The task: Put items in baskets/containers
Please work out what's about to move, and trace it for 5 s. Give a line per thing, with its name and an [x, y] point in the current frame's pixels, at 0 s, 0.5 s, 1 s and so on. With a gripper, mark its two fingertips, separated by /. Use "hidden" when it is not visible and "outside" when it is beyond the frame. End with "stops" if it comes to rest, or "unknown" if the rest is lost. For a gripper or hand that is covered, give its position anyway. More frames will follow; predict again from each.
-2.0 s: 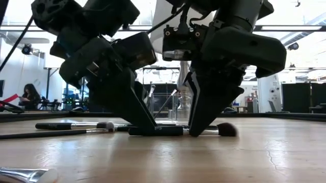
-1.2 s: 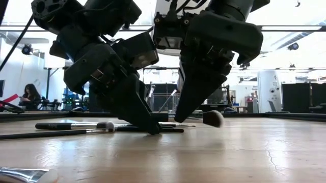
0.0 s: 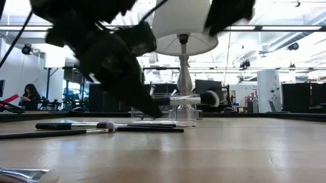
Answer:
large powder brush: [174, 101] [168, 21] hidden [173, 0] stops
robot's left gripper: [160, 107]/[160, 106] [157, 32]/[157, 31] outside [167, 7]/[167, 5] [168, 7]/[168, 4] [168, 7]/[168, 5] [168, 9]/[168, 7] [168, 9]/[168, 6] [168, 11]/[168, 8] [168, 12]/[168, 9] [168, 13]/[168, 11]
robot's right gripper: [206, 27]/[212, 35] [213, 4]/[224, 16] outside/[192, 9] outside/[177, 12] [172, 3]/[178, 16] outside/[175, 12] outside/[176, 12] outside/[174, 8] outside/[166, 10] outside/[169, 8] [167, 4]/[169, 7]

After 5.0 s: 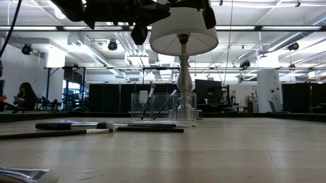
large powder brush: [173, 2] [177, 13] [194, 42] [191, 63] [187, 75] [183, 89] [184, 96] [187, 98] stops
robot's left gripper: [168, 13]/[168, 11] [164, 36]/[165, 29] [136, 64]/[137, 57] [114, 61]/[115, 52] [102, 74]/[103, 64] [102, 72]/[104, 62] [102, 73]/[104, 63] [102, 72]/[103, 62] [73, 83]/[71, 70] [57, 107]/[43, 104] [49, 127]/[35, 128]
robot's right gripper: [167, 4]/[169, 7] [172, 12]/[173, 14] [196, 46]/[198, 47] [186, 64]/[188, 65] [184, 73]/[186, 74] [181, 84]/[184, 85] [179, 83]/[183, 84] [180, 75]/[190, 79] [201, 72]/[208, 77] [204, 84]/[211, 90] [171, 94]/[179, 96]

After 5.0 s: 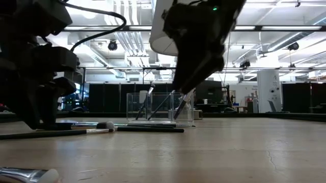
thick blush brush: [75, 126] [81, 126] [83, 125] [88, 123] [93, 121] [98, 119] [102, 114] [105, 111] [107, 109] [107, 109] [109, 107]
robot's left gripper: [50, 126]/[36, 128] [46, 143]/[41, 144] [50, 141]/[48, 141] [63, 127]/[61, 127] [67, 125]/[66, 125] [71, 122]/[69, 122] [75, 119]/[74, 118] [79, 116]/[78, 116] [81, 115]/[80, 115] [81, 115]/[80, 115] [84, 112]/[83, 112]
robot's right gripper: [174, 92]/[182, 95] [138, 105]/[144, 104] [126, 96]/[129, 97] [125, 103]/[127, 102] [123, 108]/[124, 106] [123, 111]/[124, 109] [124, 113]/[125, 111] [125, 113]/[126, 112] [118, 104]/[120, 104] [126, 112]/[127, 112] [126, 113]/[127, 112]

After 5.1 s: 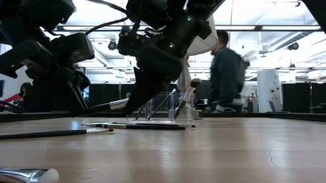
thick blush brush: [110, 106] [110, 106] [134, 90] [166, 66] [170, 70] [168, 81] [166, 93] [165, 99] stops
robot's left gripper: [84, 112]/[83, 112] [84, 113]/[83, 112] [79, 107]/[74, 105] [82, 85]/[82, 80] [81, 90]/[81, 87] [82, 91]/[82, 87] [82, 91]/[82, 87] [83, 90]/[83, 87] [93, 91]/[96, 89] [109, 93]/[109, 93] [129, 109]/[129, 109]
robot's right gripper: [126, 113]/[127, 112] [127, 111]/[128, 111] [149, 94]/[149, 94] [182, 59]/[182, 59] [193, 71]/[192, 71] [188, 73]/[187, 73] [179, 76]/[178, 74] [179, 59]/[179, 58] [209, 59]/[212, 59] [224, 103]/[224, 103] [211, 107]/[211, 107]

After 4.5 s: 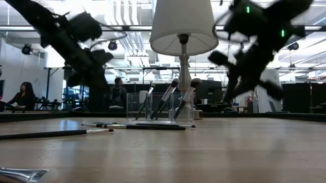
robot's left gripper: [109, 93]/[109, 93] [129, 109]/[129, 109] [138, 110]/[139, 110] [135, 113]/[135, 113] [111, 93]/[111, 93] [61, 75]/[58, 70] [22, 105]/[15, 103] outside outside outside outside
robot's right gripper: [224, 103]/[224, 103] [211, 107]/[211, 107] [193, 109]/[194, 109] [201, 110]/[201, 110] [232, 93]/[233, 93] [216, 80]/[220, 83] [184, 81]/[180, 84] [113, 101]/[109, 101] [105, 116]/[102, 115] [105, 126]/[105, 125] [109, 135]/[109, 135]

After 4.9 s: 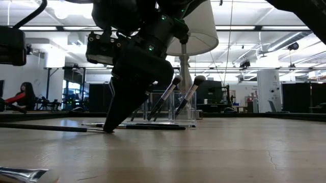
long thin makeup brush: [48, 128] [48, 128] [48, 127] [48, 127] [48, 127] [54, 120] [65, 85] [70, 42] [73, 29] [75, 22] [75, 23]
robot's left gripper: outside outside [7, 109]/outside [18, 122]/[5, 123] [12, 125]/[10, 125] [17, 124]/[16, 124] [51, 86]/[51, 86] [80, 26]/[81, 26] [81, 22]/[81, 22] stops
robot's right gripper: [110, 135]/[109, 135] [110, 136]/[109, 136] [110, 136]/[110, 136] [109, 136]/[109, 136] [108, 135]/[108, 135] [108, 112]/[108, 112] [133, 37]/[133, 37] outside [110, 0]/[117, 16] [99, 1]/[105, 16] [101, 8]/[104, 16]

